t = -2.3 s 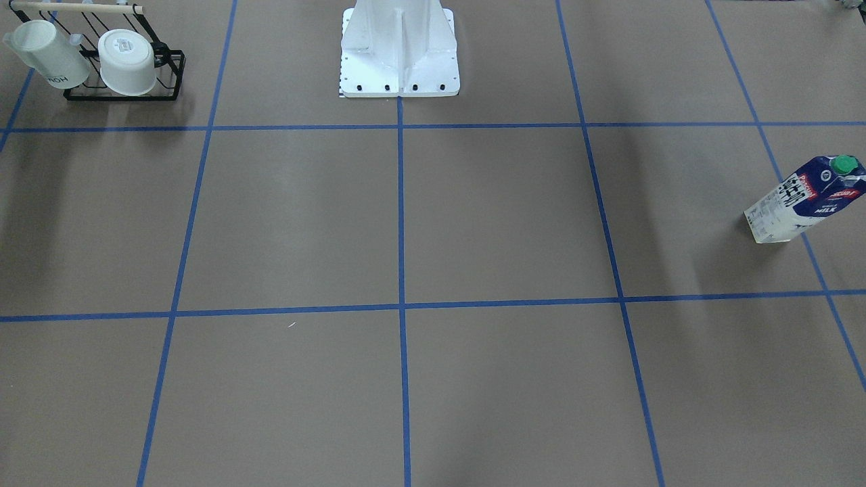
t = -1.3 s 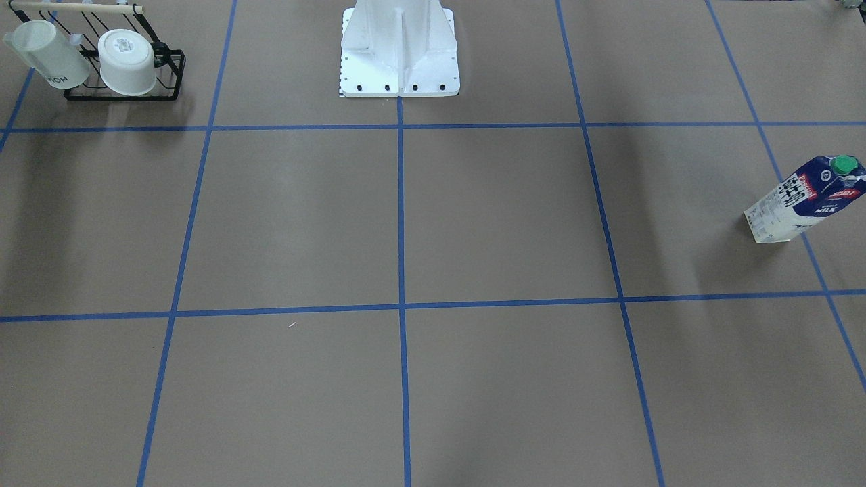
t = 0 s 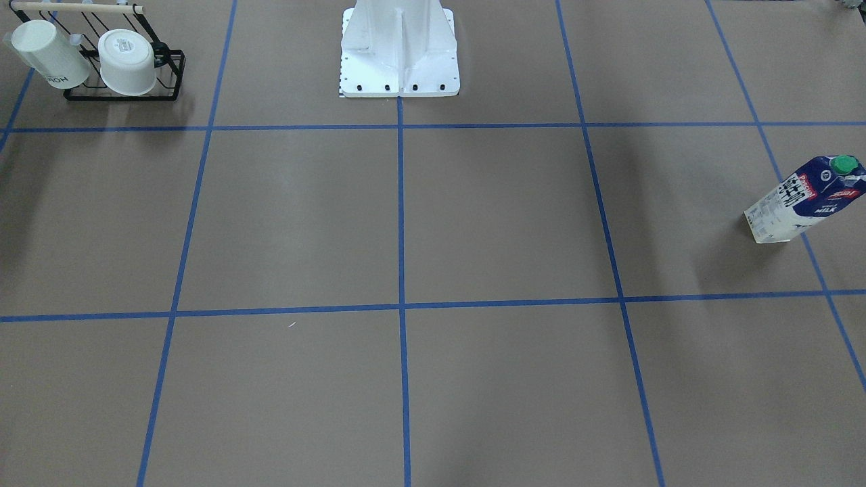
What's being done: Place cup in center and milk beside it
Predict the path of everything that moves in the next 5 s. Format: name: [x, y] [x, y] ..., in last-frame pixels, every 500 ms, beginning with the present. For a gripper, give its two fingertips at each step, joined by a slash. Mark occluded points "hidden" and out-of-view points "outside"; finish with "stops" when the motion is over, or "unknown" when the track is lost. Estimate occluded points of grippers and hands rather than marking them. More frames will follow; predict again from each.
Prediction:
white mug: hidden hidden hidden hidden hidden [58, 303] [174, 266] [299, 226] [381, 201] [397, 199] [402, 198]
robot's right gripper: outside outside outside outside outside [48, 284]/[45, 285] [290, 259]/[287, 259] [383, 211]/[380, 211] [410, 192]/[408, 192] [423, 195]/[420, 195] [443, 198]/[407, 195]

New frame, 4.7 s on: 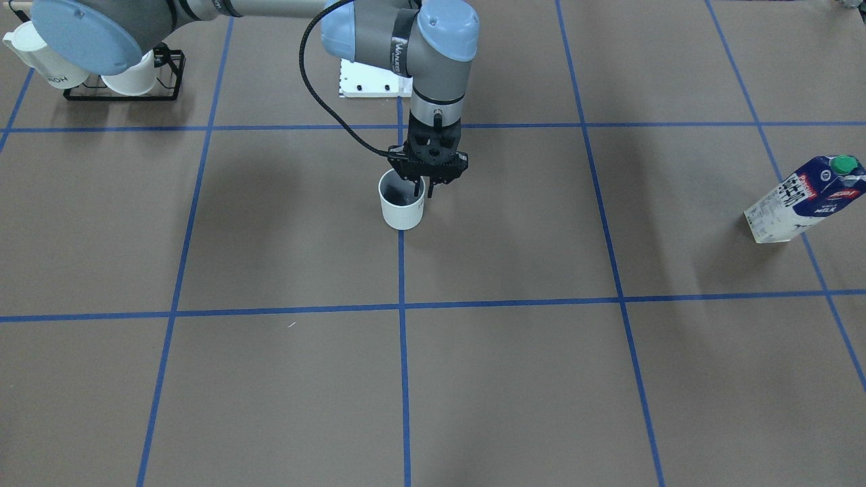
robot's left gripper: outside outside outside outside outside/[852, 203] outside/[847, 178] outside/[839, 174] [862, 181]/[814, 177] [855, 185]/[812, 183] [846, 190]/[814, 188] [843, 191]/[815, 189]
robot's right gripper: [426, 196]/[419, 195] [444, 203]/[399, 201] [345, 265]/[283, 270] [115, 277]/[42, 297] outside outside stops

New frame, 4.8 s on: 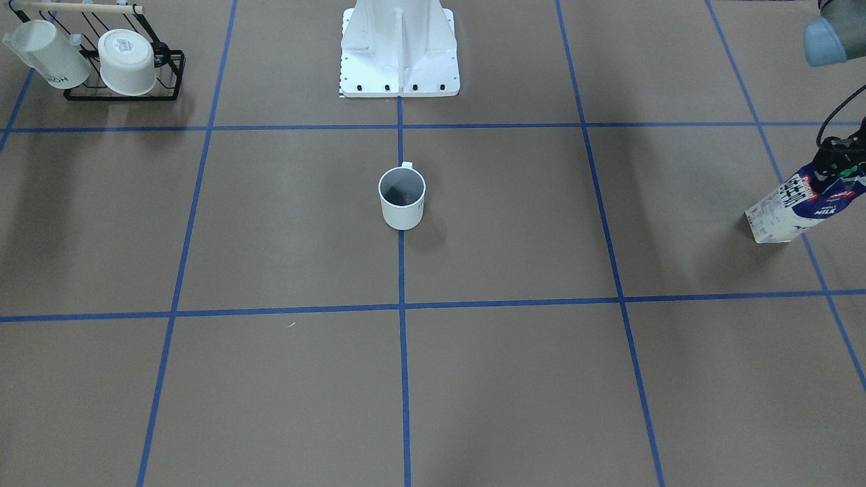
blue and white milk carton: [805, 199] [785, 197] [760, 195] [598, 197] [526, 177] [465, 153] [452, 152] [449, 152] stops
robot's left gripper: [844, 191]/[815, 189] [838, 182]/[810, 180] [801, 178]/[771, 177] [630, 184]/[602, 185] [511, 148]/[483, 150] [481, 137]/[455, 138] [469, 139]/[443, 140] [479, 128]/[428, 127] [506, 135]/[452, 132] [628, 178]/[569, 171] [846, 208]/[779, 193]

